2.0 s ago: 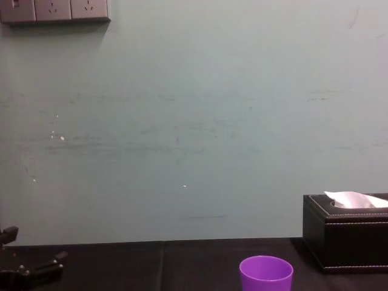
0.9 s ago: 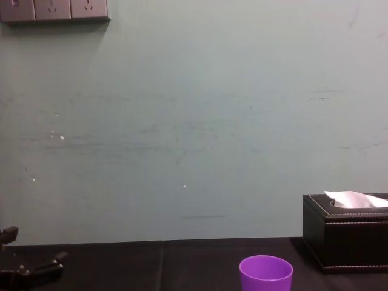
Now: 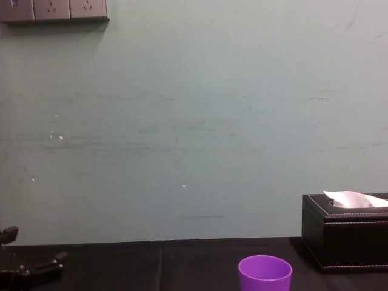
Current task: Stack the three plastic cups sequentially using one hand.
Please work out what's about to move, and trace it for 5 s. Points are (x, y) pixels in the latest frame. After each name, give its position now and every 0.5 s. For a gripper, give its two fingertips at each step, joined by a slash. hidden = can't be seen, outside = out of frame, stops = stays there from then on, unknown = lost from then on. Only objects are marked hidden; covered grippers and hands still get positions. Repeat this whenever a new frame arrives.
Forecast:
blue plastic cup: hidden (370, 290) (366, 270) (328, 233) (294, 223) (278, 230) (270, 235) (267, 238) (267, 237) (263, 239) (262, 244)
right gripper: outside outside (350, 270)/(377, 246) (308, 230)/(336, 209) (273, 219)/(302, 198) (257, 226)/(286, 204) (250, 231)/(279, 209) (247, 233)/(275, 211) (246, 232)/(274, 210) (241, 233)/(269, 213) (241, 237)/(269, 218)

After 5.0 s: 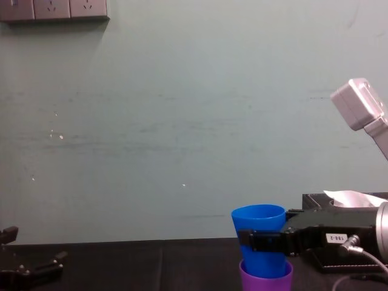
blue plastic cup: (262, 244) (263, 247) (267, 283) stops
right gripper: (241, 237)/(269, 218) (242, 239)/(270, 221) (239, 242)/(275, 221) (240, 242)/(275, 220) (283, 238)/(315, 215) (342, 267)/(373, 259) outside outside outside outside outside

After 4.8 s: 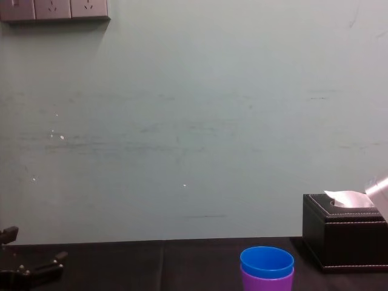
yellow plastic cup: hidden hidden (267, 290) (284, 270) (297, 239) (287, 216) (275, 216) (268, 223) (266, 233) (266, 249) (266, 264)
right gripper: outside outside outside outside (280, 241)/(307, 216) (269, 217)/(296, 196) (257, 216)/(284, 196) (251, 223)/(278, 203) (248, 233)/(275, 213) (248, 239)/(278, 216) (247, 244)/(280, 220)

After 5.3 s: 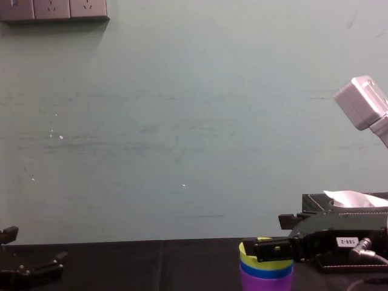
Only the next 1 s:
right gripper: (246, 248)/(282, 222) (289, 241)/(328, 219) (333, 235)/(375, 215)

